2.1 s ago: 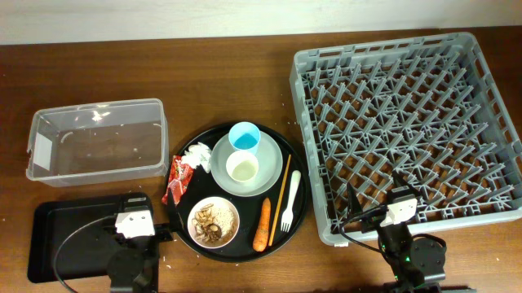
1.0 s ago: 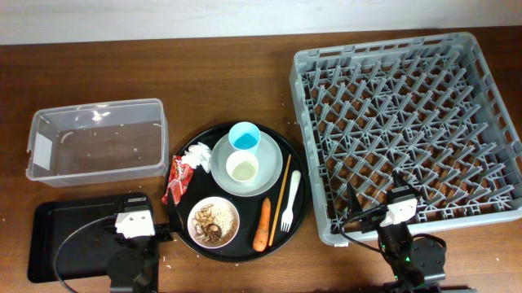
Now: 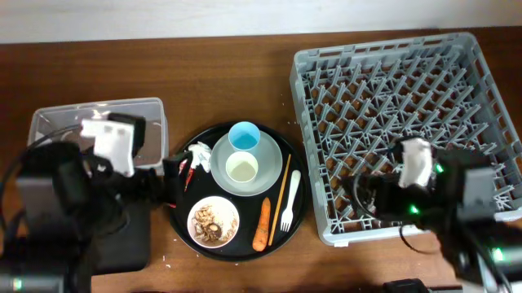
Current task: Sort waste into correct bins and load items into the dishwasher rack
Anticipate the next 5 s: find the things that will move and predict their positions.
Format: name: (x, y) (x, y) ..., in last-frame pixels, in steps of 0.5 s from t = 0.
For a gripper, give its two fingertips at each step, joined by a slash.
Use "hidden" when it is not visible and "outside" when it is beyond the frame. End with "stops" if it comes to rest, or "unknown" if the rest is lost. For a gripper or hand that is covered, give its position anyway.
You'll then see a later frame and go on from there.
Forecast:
white cup: (242, 167) (242, 167) (242, 167) (242, 167) (246, 155) (252, 145) (254, 164) (414, 152) (386, 186) stops
light blue cup: (245, 138) (245, 138) (245, 138) (246, 134) (252, 139) (260, 155) hidden (260, 155) (260, 155) (262, 155) (267, 156)
robot's left gripper: (139, 151)/(189, 160) (118, 157)/(171, 159) (117, 171)/(170, 173) (217, 158)/(240, 159) (218, 164)/(218, 164) (240, 132)/(240, 132) (250, 120)/(260, 154) (221, 123)/(240, 174) (211, 127)/(238, 165) (217, 129)/(255, 141) (255, 171)/(271, 175)
robot's right gripper: (345, 181)/(384, 178) (244, 206)/(281, 188) (244, 176)/(268, 171) (335, 173)/(370, 176) (335, 172)/(371, 175) (287, 183)/(279, 137) (268, 176)/(261, 149) (418, 144)/(436, 153) (390, 156)/(422, 165) (399, 170)/(443, 174) (394, 177)/(437, 185)

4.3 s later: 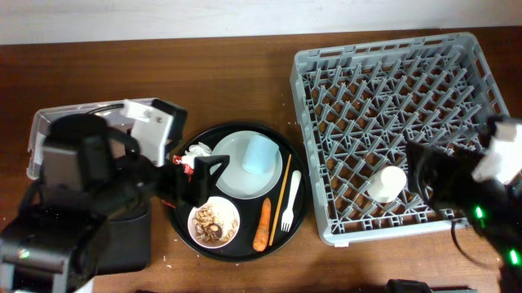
light blue cup: (260, 155) (265, 156) (270, 157) (269, 158) (262, 155) (249, 134) (291, 138) (458, 167) hidden hidden hidden
robot's left gripper: (186, 138)/(228, 160) (260, 163)/(276, 167) (239, 131)/(264, 142) (260, 168)/(266, 174) (255, 146)/(255, 146) (229, 146)/(229, 146) (229, 127)/(226, 165) (229, 127)/(226, 165) (229, 128)/(229, 163) (210, 159)/(231, 161) (211, 152)/(231, 154)
robot's right gripper: (405, 145)/(453, 152) (395, 176)/(438, 184) (392, 175)/(435, 184) (392, 176)/(435, 186) (387, 178)/(427, 183) (272, 153)/(277, 124) (289, 145)/(302, 131) (450, 162)/(467, 176) (433, 134)/(465, 153) (395, 162)/(435, 165) (389, 169)/(426, 172)

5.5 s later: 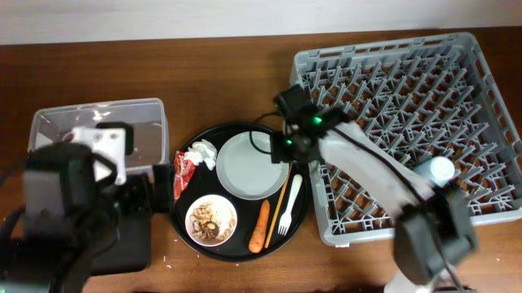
grey plate: (252, 165) (250, 163) (248, 160) (245, 157) hidden hidden (408, 83) stops
robot's left gripper: (119, 170)/(173, 168) (113, 177)/(169, 176) (113, 177)/(169, 176) (112, 177)/(169, 176) (113, 177)/(169, 176) (113, 177)/(169, 176) (113, 177)/(169, 176) (112, 178)/(169, 176) (144, 196)/(194, 198) (154, 198)/(193, 199) (134, 189)/(187, 190)
robot's right gripper: (272, 156)/(291, 155) (279, 166)/(281, 166) (274, 159)/(282, 159) (278, 149)/(278, 149) (447, 105)/(447, 105) (460, 85)/(460, 85) (443, 73)/(450, 70) (299, 154)/(328, 140) (292, 166)/(318, 165) (303, 185)/(327, 184) (266, 189)/(277, 189)

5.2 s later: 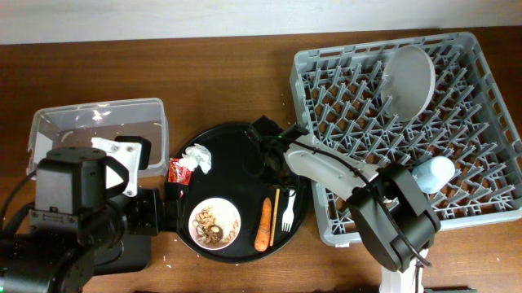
wooden chopstick: (277, 199) (277, 195) (328, 147) hidden hidden hidden hidden hidden hidden hidden hidden
robot's right gripper: (276, 183)/(286, 184) (277, 178)/(277, 178) (330, 120)/(330, 120) (268, 147)/(286, 142) (280, 164)/(300, 165) (281, 163)/(302, 164) (284, 183)/(303, 185) (287, 189)/(292, 189) (282, 174)/(296, 173) (287, 192)/(287, 192) (272, 206)/(292, 204)

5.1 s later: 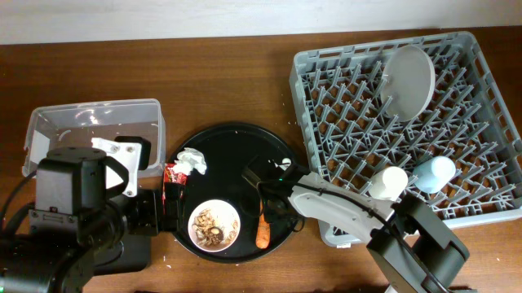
pale pink bowl: (214, 225) (215, 226) (215, 226) (215, 226) (215, 226) (215, 226) (212, 224) (201, 214) (199, 206) (145, 211) (131, 210)
rice and food scraps: (212, 227) (214, 228) (214, 228) (214, 228) (214, 228) (214, 228) (211, 226) (202, 216) hidden hidden hidden
carrot: (263, 221) (264, 221) (264, 221) (264, 221) (264, 221) (264, 221) (261, 224) (249, 231) stops
red wrapper: (174, 189) (174, 190) (174, 190) (174, 190) (174, 190) (174, 190) (174, 185) (181, 166) (184, 158) stops
crumpled white napkin: (190, 162) (189, 163) (189, 163) (189, 163) (189, 163) (189, 163) (194, 159) (208, 149) (213, 144) stops
robot's left gripper: (134, 189)/(187, 191) (134, 189)/(187, 191) (134, 189)/(187, 191) (134, 189)/(187, 191) (134, 189)/(187, 191) (153, 201)/(201, 202) (226, 213)/(241, 210) (212, 197)/(235, 204) (225, 210)/(225, 210) (186, 198)/(186, 198) (125, 209)/(125, 209)
robot's right gripper: (273, 212)/(292, 209) (281, 206)/(287, 205) (321, 137)/(328, 138) (328, 130)/(349, 128) (318, 163)/(350, 150) (302, 169)/(344, 154) (309, 173)/(352, 162) (309, 174)/(351, 163) (308, 178)/(350, 168) stops

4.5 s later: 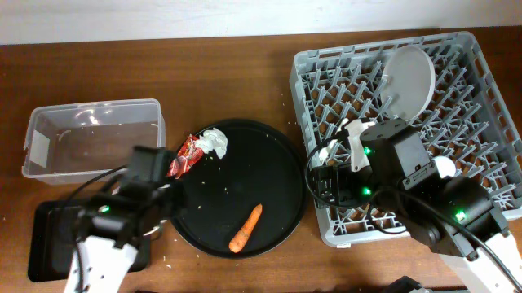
pale pink bowl: (139, 212) (130, 210) (122, 209) (121, 208) (136, 189) (205, 136) (324, 74) (341, 87) (334, 98) stops
carrot: (245, 230) (245, 230) (245, 230) (245, 230) (245, 230) (245, 230) (245, 230) (245, 230) (245, 230) (245, 230) (204, 214)
robot's left gripper: (176, 198)/(176, 198) (124, 208)/(124, 208) (126, 199)/(126, 199) (124, 198)/(124, 198) (135, 197)/(135, 197) (188, 149)/(188, 149) (331, 69)/(331, 69) (341, 85)/(349, 79) (232, 15)/(230, 17) (189, 178)/(225, 185) (230, 229)/(233, 230)
robot's right gripper: (308, 179)/(351, 169) (308, 179)/(351, 169) (308, 179)/(351, 169) (308, 179)/(351, 169) (307, 177)/(350, 167) (314, 173)/(357, 161) (311, 181)/(353, 168) (313, 187)/(354, 174) (308, 189)/(349, 177) (334, 184)/(377, 175) (328, 180)/(372, 173)

